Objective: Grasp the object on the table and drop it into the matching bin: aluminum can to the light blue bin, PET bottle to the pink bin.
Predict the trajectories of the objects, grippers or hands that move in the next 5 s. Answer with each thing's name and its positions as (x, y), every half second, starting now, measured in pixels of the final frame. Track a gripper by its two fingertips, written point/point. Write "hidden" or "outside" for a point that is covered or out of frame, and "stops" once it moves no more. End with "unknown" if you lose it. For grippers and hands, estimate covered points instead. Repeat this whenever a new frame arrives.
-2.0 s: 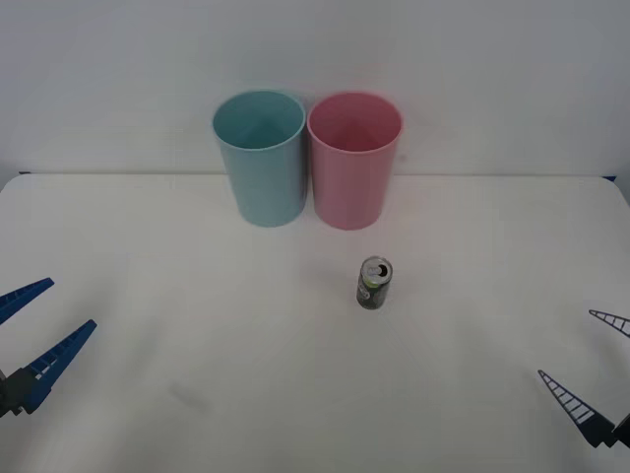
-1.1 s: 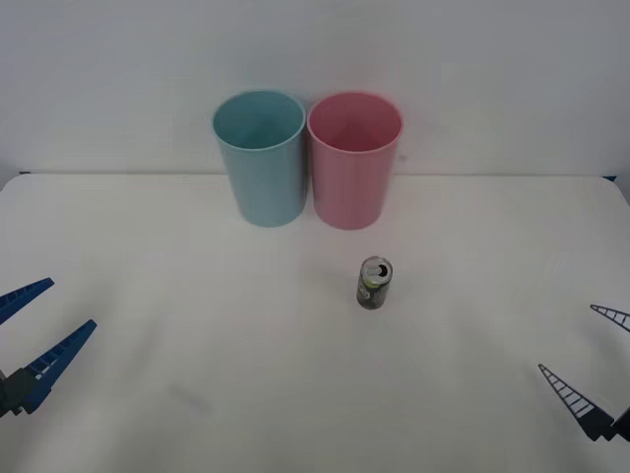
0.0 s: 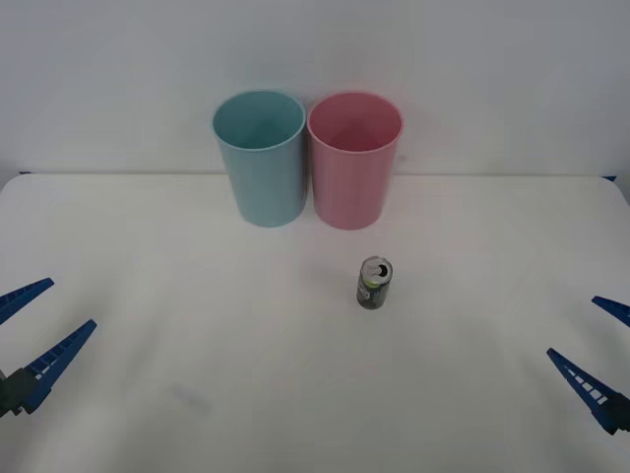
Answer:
robot's right gripper: (555, 349)/(596, 302) (564, 345)/(595, 301) (561, 346)/(594, 301) (520, 346)/(552, 300) (469, 332)/(501, 292) (427, 315)/(461, 281) (393, 301)/(429, 269) (365, 297)/(402, 264) (351, 292)/(389, 261) (360, 281)/(380, 265) (369, 272)/(372, 270)

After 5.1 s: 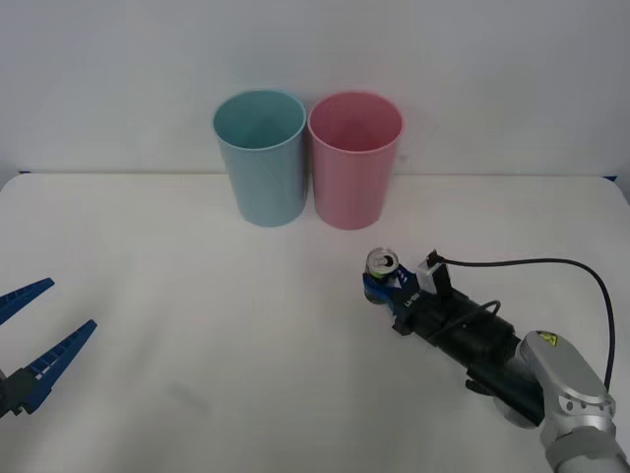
black aluminum soda can: (380, 276) (405, 252) (424, 205) (439, 146) (414, 90) (355, 45) (306, 33) (265, 50) (247, 61) (244, 65) hidden
robot's right gripper: (369, 271)/(372, 269) (386, 249)/(388, 247) (423, 208)/(425, 205) (448, 141)/(450, 139) (395, 77)/(397, 75) (340, 36)/(343, 35) (295, 26)/(298, 25) (252, 44)/(255, 43) (234, 55)/(237, 54) (219, 58)/(252, 48) (216, 54)/(270, 38)

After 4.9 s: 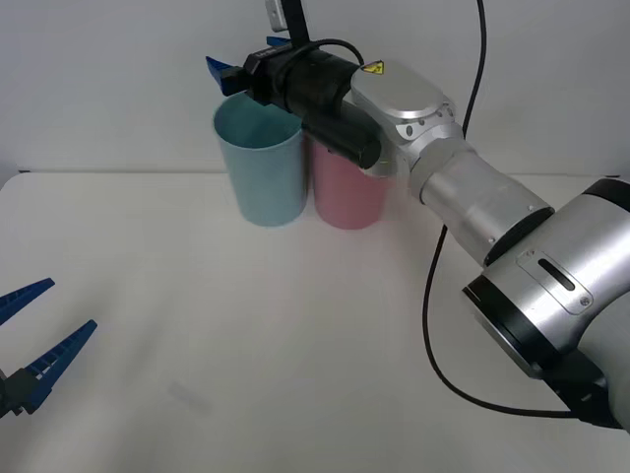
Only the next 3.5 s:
robot's right gripper: (210, 59)/(264, 42) (249, 49)/(298, 32) (317, 79)/(356, 56) (396, 135)/(430, 101) (464, 222)/(500, 178) (535, 313)/(572, 258) (572, 347)/(612, 292) (569, 348)/(609, 293)

